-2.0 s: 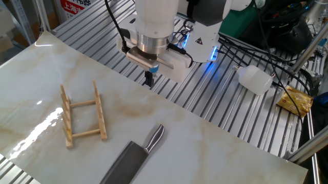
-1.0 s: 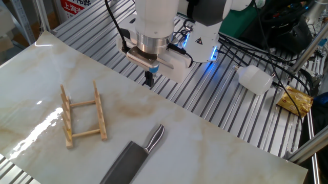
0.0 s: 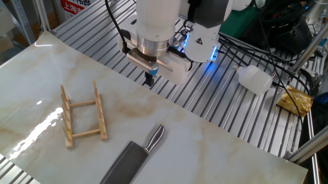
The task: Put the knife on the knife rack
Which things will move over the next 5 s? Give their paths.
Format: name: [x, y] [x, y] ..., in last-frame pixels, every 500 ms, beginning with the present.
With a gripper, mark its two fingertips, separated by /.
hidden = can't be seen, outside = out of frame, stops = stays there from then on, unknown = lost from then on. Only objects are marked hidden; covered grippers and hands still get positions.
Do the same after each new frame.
gripper: [150, 84]/[150, 84] [152, 86]/[152, 86] [152, 87]/[152, 87] [152, 87]/[152, 87] [152, 89]/[152, 89] [151, 97]/[151, 97] [150, 100]/[150, 100] [150, 102]/[150, 102] [151, 102]/[151, 102] [151, 102]/[151, 102] [151, 111]/[151, 111]

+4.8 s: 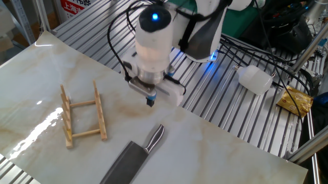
gripper: [151, 104]/[151, 104] [151, 120]/[151, 120] [150, 130]/[150, 130] [150, 130]/[150, 130] [150, 137]/[150, 137] [150, 143]/[150, 143] [150, 145]/[150, 145] [149, 147]/[149, 147] stops

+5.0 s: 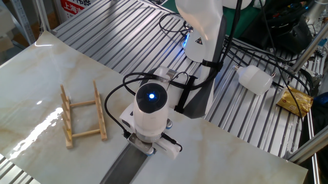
gripper: [149, 148]/[149, 148] [149, 148]/[149, 148] [140, 141]/[159, 155] stops

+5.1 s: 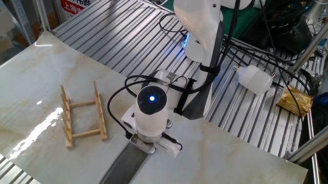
steel cleaver knife: [130, 161] [130, 161] [129, 160] [125, 157] [120, 153] [115, 150] [107, 142] [100, 135] [95, 126] [94, 119] [94, 115]
gripper: [141, 142]/[160, 154] [141, 142]/[160, 154] [148, 146]/[152, 149] [146, 145]/[150, 148] [143, 142]/[147, 145] [140, 138]/[144, 142] [134, 133]/[138, 138] [127, 125]/[130, 130] [121, 118]/[124, 123] [119, 115]/[121, 121] [119, 115]/[120, 120]

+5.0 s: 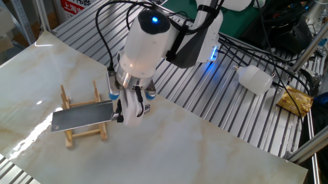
steel cleaver knife: [94, 115] [94, 115] [96, 116] [96, 116] [96, 116] [93, 118] [92, 120] [92, 121] [91, 123] stops
gripper: [119, 115]/[120, 120] [119, 116]/[120, 121] [121, 117]/[121, 122] [120, 118]/[120, 122] [120, 119]/[119, 123] [119, 119]/[118, 123] [117, 120]/[117, 123] [118, 120]/[118, 124] [118, 121]/[119, 125] [115, 122]/[116, 125] [115, 122]/[116, 125]

